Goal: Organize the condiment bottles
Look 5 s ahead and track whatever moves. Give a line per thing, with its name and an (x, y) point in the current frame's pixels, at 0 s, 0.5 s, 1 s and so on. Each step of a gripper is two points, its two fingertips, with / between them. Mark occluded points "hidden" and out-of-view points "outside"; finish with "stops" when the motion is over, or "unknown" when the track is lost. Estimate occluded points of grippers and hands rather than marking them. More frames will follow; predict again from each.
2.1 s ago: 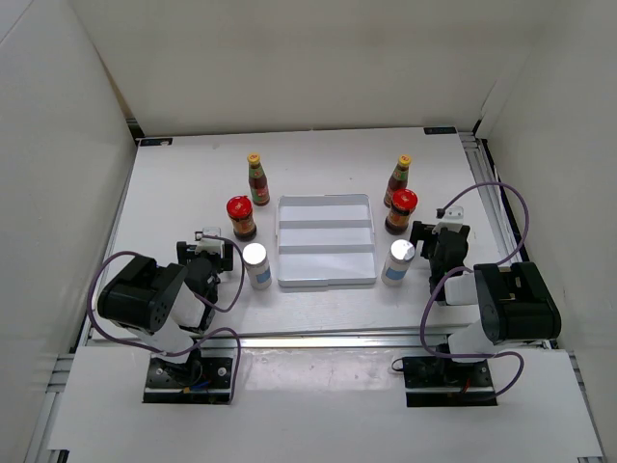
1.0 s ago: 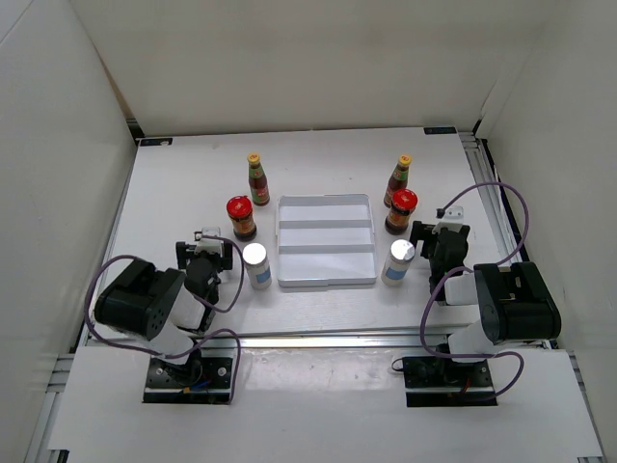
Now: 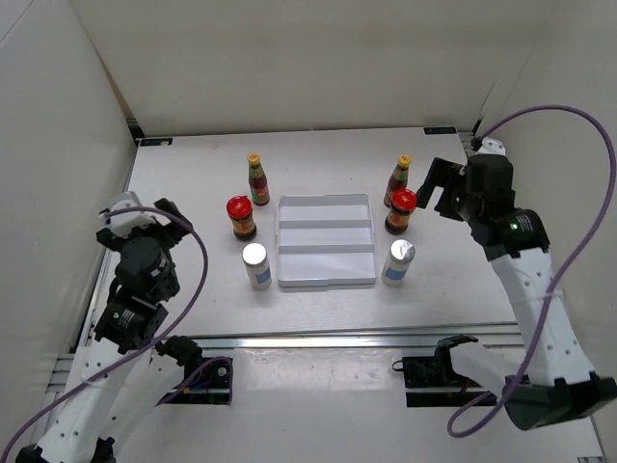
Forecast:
white shaker with silver lid: (397, 262) (397, 262) (397, 262) (398, 262) (400, 257) (371, 244) (368, 254) stops
robot's left gripper: (134, 220)/(171, 202) (165, 226)/(203, 217) (175, 223)/(212, 217) (174, 225)/(211, 219) (175, 226)/(212, 219) (176, 226)/(213, 220) (176, 225)/(214, 220) (196, 225)/(232, 225) (229, 232)/(260, 242) (249, 250)/(276, 262) (243, 250)/(265, 257)
robot's right gripper: (418, 193)/(455, 203) (404, 220)/(440, 220) (388, 244)/(422, 244) (385, 253)/(414, 253) (390, 251)/(412, 249) (359, 242)/(381, 237) (355, 257)/(375, 251) (354, 236)/(388, 230) (375, 220)/(413, 216) (374, 224)/(412, 220) (375, 226)/(413, 222)

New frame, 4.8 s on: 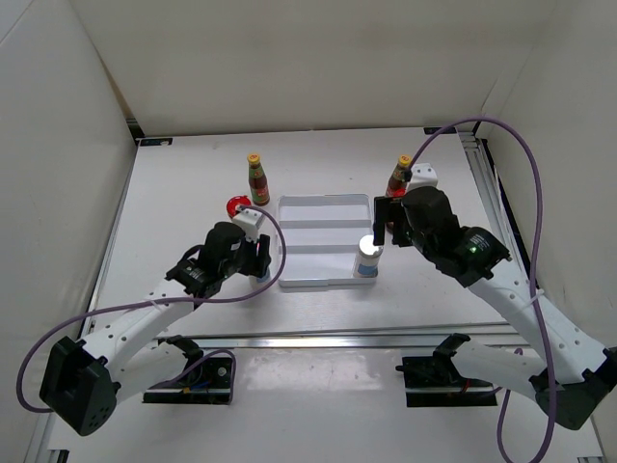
white shaker with silver lid: (257, 265) (267, 233) (290, 247) (294, 256) stops
red-lidded sauce jar: (401, 211) (401, 211) (401, 211) (401, 211) (401, 211) (401, 211) (401, 211) (404, 210) (374, 195) (356, 219) (361, 222)
robot's left gripper: (248, 251)/(269, 259) (249, 217)/(272, 223) (284, 236)/(306, 245) (285, 238)/(311, 248) (266, 214)/(301, 220) (189, 229)/(225, 221) (181, 228)/(215, 221) (178, 229)/(213, 221) (183, 230)/(217, 223) stops
robot's right gripper: (375, 225)/(413, 221) (377, 229)/(414, 224) (381, 232)/(419, 228) (390, 232)/(429, 229) (401, 216)/(439, 217) (390, 210)/(424, 211) (390, 209)/(419, 212) (391, 210)/(415, 212) (363, 192)/(387, 189) (346, 220)/(368, 216) (350, 224)/(372, 220)

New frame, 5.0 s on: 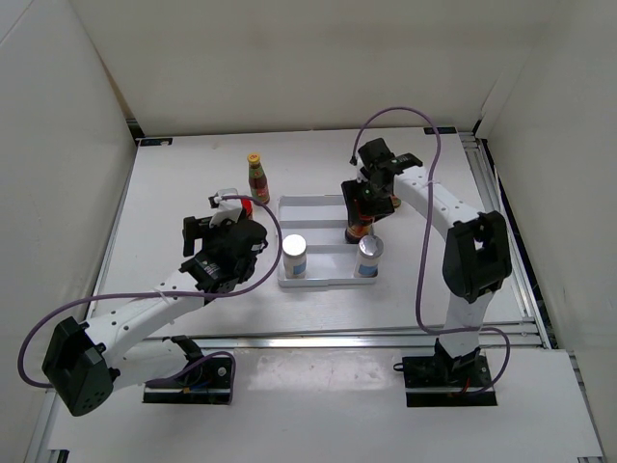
red-lidded sauce jar: (242, 218) (242, 218) (242, 218) (242, 218) (242, 218) (243, 216) (249, 200) (274, 207) (290, 220) stops
robot's left gripper: (184, 230)/(219, 223) (185, 230)/(219, 223) (180, 207)/(217, 202) (218, 198)/(248, 198) (227, 203)/(256, 204) (231, 212)/(255, 213) (229, 202)/(254, 203) (270, 193)/(293, 197) (280, 215)/(302, 219) (284, 209)/(310, 216) (254, 166)/(286, 175)
robot's right gripper: (351, 224)/(372, 220) (349, 219)/(379, 214) (362, 178)/(397, 173) (368, 196)/(401, 191) (372, 199)/(405, 195) (373, 200)/(406, 196) (374, 199)/(406, 196) (374, 200)/(406, 196) (376, 204)/(408, 201) (378, 204)/(410, 200) (399, 192)/(436, 192)

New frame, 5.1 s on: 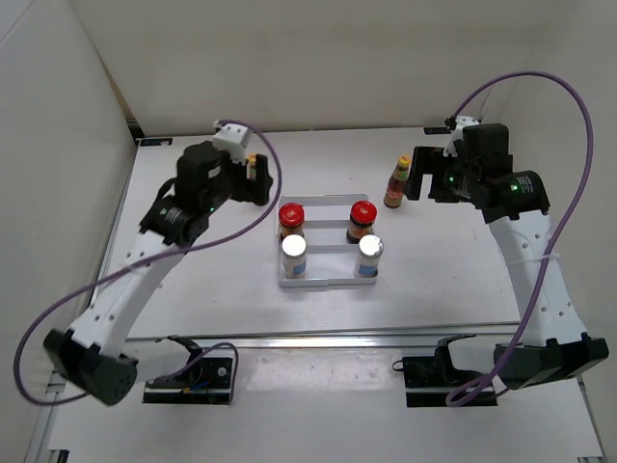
robot's left gripper: (236, 170)/(270, 179) (208, 216)/(243, 223) (190, 223)/(227, 225) stops
robot's right gripper: (404, 189)/(440, 190) (413, 193)/(450, 196) (412, 224)/(447, 229) (393, 195)/(425, 200) (389, 171)/(419, 175) (390, 153)/(415, 156) (392, 154)/(414, 157) (393, 158)/(416, 162) (393, 145)/(419, 149) (391, 153)/(416, 157) (394, 165)/(404, 166)

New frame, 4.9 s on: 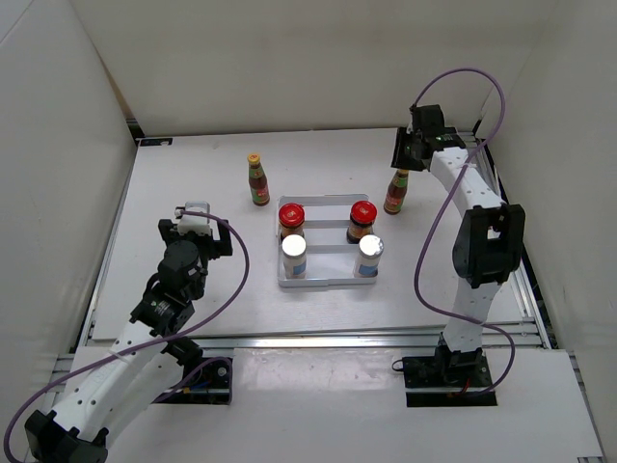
yellow-capped sauce bottle: (397, 189) (398, 189) (400, 190) (399, 190) (399, 190) (400, 190) (388, 178) (365, 181) (359, 191) stops
robot's left gripper: (186, 223)/(223, 224) (186, 223)/(223, 224) (186, 223)/(223, 224) (186, 223)/(223, 224) (187, 223)/(224, 224) (187, 223)/(224, 224) (187, 223)/(224, 224) (187, 223)/(224, 224) (186, 223)/(223, 224) (187, 223)/(224, 224) (199, 207)/(235, 210)
robot's right gripper: (394, 165)/(404, 166) (396, 165)/(406, 166) (392, 164)/(415, 167) (394, 160)/(419, 163) (400, 168)/(413, 170) (402, 168)/(414, 170) (393, 154)/(404, 156) (361, 154)/(373, 155) (358, 169)/(369, 170) (360, 174)/(371, 174) (352, 168)/(384, 168)

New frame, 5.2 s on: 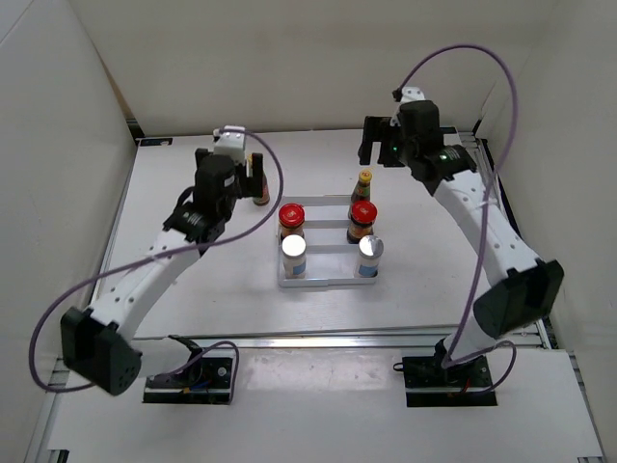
yellow-capped sauce bottle: (258, 180) (258, 180) (258, 180) (253, 179) (268, 172) (280, 176) (286, 193) (292, 197) stops
robot's left gripper: (220, 169)/(255, 172) (239, 150)/(269, 153) (239, 158)/(265, 160) (244, 159)/(256, 160) (254, 141)/(267, 142) (271, 165)/(284, 167) (276, 171)/(288, 173) (278, 173)/(297, 178) (277, 150)/(306, 157) (171, 168)/(212, 167) (151, 236)/(189, 228)
robot's right gripper: (361, 152)/(395, 152) (369, 169)/(403, 166) (376, 166)/(410, 164) (374, 174)/(408, 171) (373, 183)/(406, 181) (374, 189)/(406, 187) (375, 190)/(408, 188) (376, 193)/(408, 191) (378, 196)/(411, 193) (403, 193)/(442, 195) (414, 222)/(451, 230)

